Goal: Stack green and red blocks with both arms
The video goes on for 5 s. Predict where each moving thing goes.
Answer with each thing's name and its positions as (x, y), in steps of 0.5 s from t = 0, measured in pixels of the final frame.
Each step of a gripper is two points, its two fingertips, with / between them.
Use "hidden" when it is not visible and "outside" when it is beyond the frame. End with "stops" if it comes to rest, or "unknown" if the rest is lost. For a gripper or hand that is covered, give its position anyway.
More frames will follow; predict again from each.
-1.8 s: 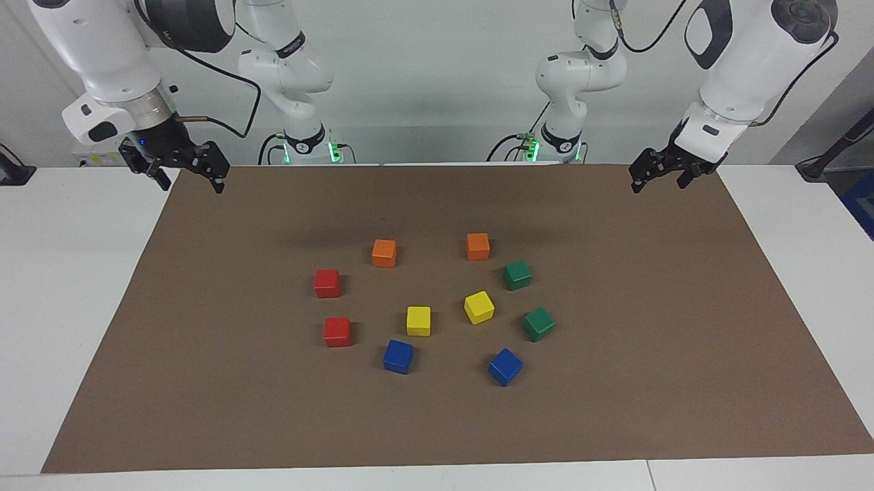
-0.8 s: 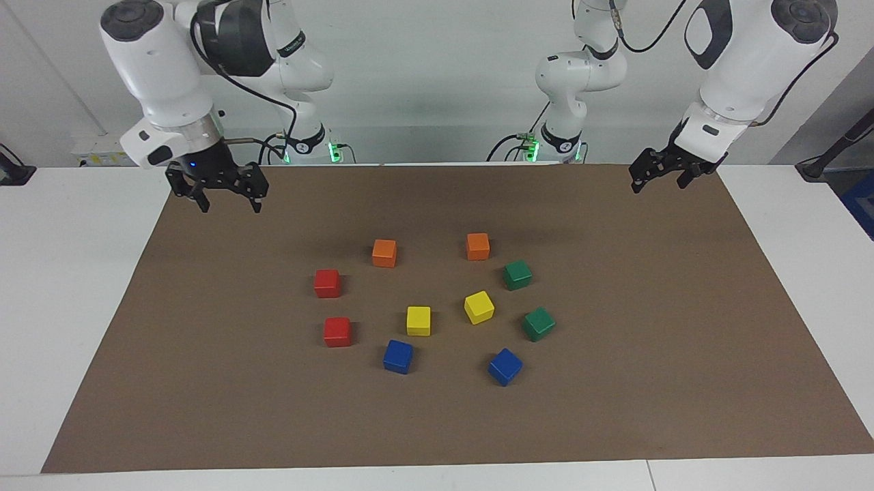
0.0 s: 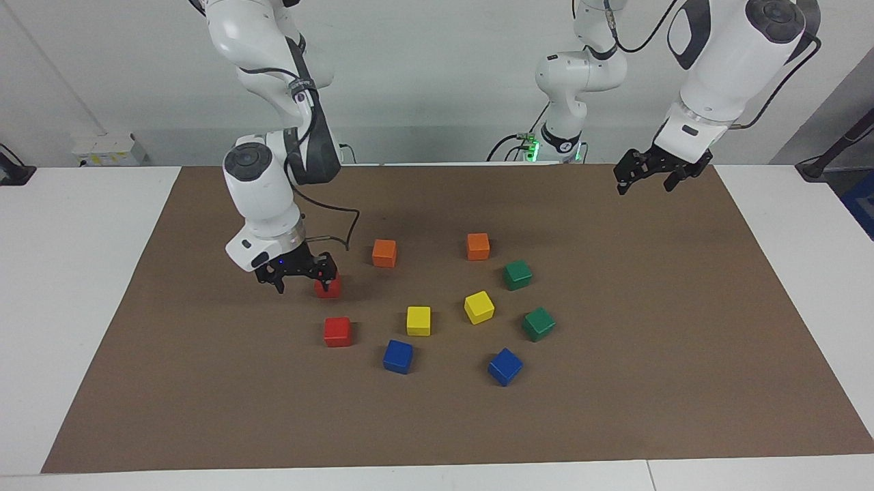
red block: (326, 284) (326, 284) (326, 284) (326, 284) (326, 284) (318, 285) (264, 290) (239, 290) stops
green block: (516, 276) (516, 276) (516, 276) (516, 276) (516, 276) (516, 276) (517, 275) (538, 274) (620, 278) (645, 287) (640, 293)
robot's left gripper: (624, 191)/(667, 187) (576, 236)/(615, 229) (524, 270)/(559, 261) (510, 274)/(542, 263) (499, 281)/(531, 268) (500, 283)/(531, 271) (500, 284)/(529, 273) (530, 281)/(550, 275) (617, 281)/(638, 279) (635, 293)/(657, 292) (629, 296)/(650, 296)
robot's right gripper: (283, 290)/(324, 289) (294, 293)/(334, 291) (303, 288)/(341, 287) (305, 283)/(342, 282) (309, 282)/(342, 281) (314, 284)/(336, 284) (246, 290)/(268, 289) (228, 290)/(250, 288) (224, 292)/(253, 290) (216, 289)/(259, 285) (262, 288)/(308, 282)

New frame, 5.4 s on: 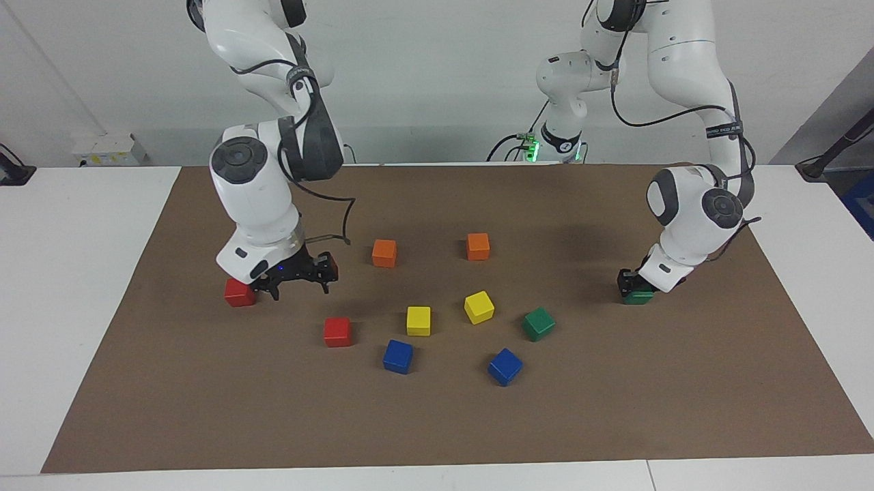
red block: (337, 331) (337, 331) (337, 331) (337, 331) (330, 329) (248, 300) (220, 290) (224, 286) (228, 281) stops
green block: (538, 323) (538, 323) (538, 323) (538, 323) (538, 323) (538, 323) (538, 323) (541, 324) (581, 307) (632, 289) (660, 281)
robot's left gripper: (627, 295)/(647, 294) (624, 294)/(648, 293) (626, 297)/(663, 293) (566, 314)/(598, 300) (537, 327)/(567, 308) (527, 331)/(558, 314) (522, 332)/(552, 316) (529, 333)/(548, 322) (572, 311)/(592, 303) (631, 289)/(655, 288) (645, 283)/(667, 282)
robot's right gripper: (291, 312)/(336, 306) (309, 334)/(353, 330) (309, 340)/(350, 337) (313, 339)/(353, 336) (320, 335)/(343, 334) (239, 304)/(266, 302) (204, 294)/(230, 292) (214, 291)/(240, 288) (220, 285)/(244, 283) stops

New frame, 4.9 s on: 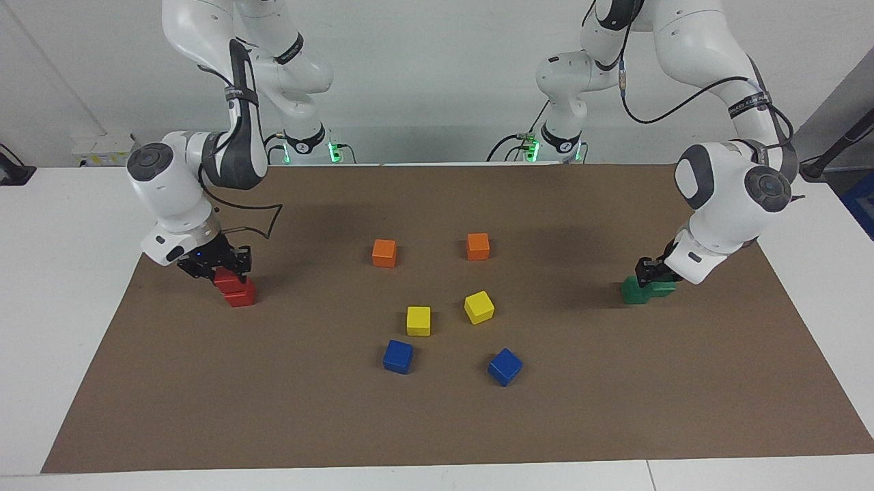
green block: (660, 282) (661, 278) (656, 279) (657, 277) (654, 277) (651, 276) (649, 276) stops
robot's left gripper: (644, 284)/(666, 284) (648, 278)/(670, 277) (641, 281)/(663, 282) (642, 279)/(663, 279) (639, 278)/(661, 278) (638, 277)/(659, 277) (635, 277)/(656, 276) stops
robot's right gripper: (218, 283)/(242, 280) (220, 283)/(243, 280) (220, 283)/(243, 281) (219, 286)/(242, 283) (219, 286)/(243, 284) (217, 286)/(249, 283) (213, 286)/(250, 282) (203, 278)/(247, 274) (179, 215)/(229, 212) (167, 182)/(219, 180) (164, 179)/(216, 177)

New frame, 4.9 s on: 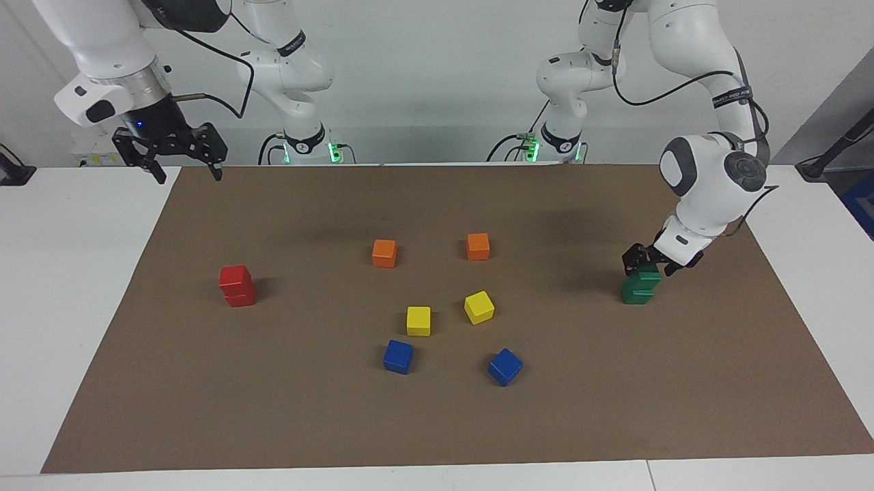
robot's left gripper: (630, 274)/(667, 273) (643, 257)/(681, 257) (650, 246)/(690, 246) (651, 241)/(692, 241) (655, 213)/(697, 213) (659, 191)/(702, 190) (658, 183)/(702, 184) stops

